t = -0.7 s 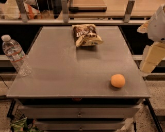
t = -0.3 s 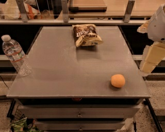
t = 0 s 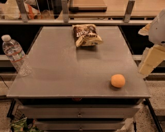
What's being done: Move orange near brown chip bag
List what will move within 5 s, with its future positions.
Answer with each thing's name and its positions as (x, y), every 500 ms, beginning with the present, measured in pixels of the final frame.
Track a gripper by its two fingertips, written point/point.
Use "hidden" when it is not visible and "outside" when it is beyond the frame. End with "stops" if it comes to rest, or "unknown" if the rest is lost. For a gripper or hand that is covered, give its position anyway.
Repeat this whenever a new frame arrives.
orange: (118, 81) (118, 81) (118, 81) (118, 81) (118, 81) (118, 81) (118, 81) (118, 77) (121, 67) (115, 59) (107, 52)
robot gripper: (141, 77)/(139, 33) (130, 85)/(135, 44) (119, 90)/(129, 52) (117, 95)/(127, 57) (116, 99)/(125, 61) (115, 98)/(123, 65) (114, 92)/(120, 71) (115, 83)/(119, 71) (117, 72)/(121, 62) (111, 65)/(116, 55) (104, 57)/(109, 48)

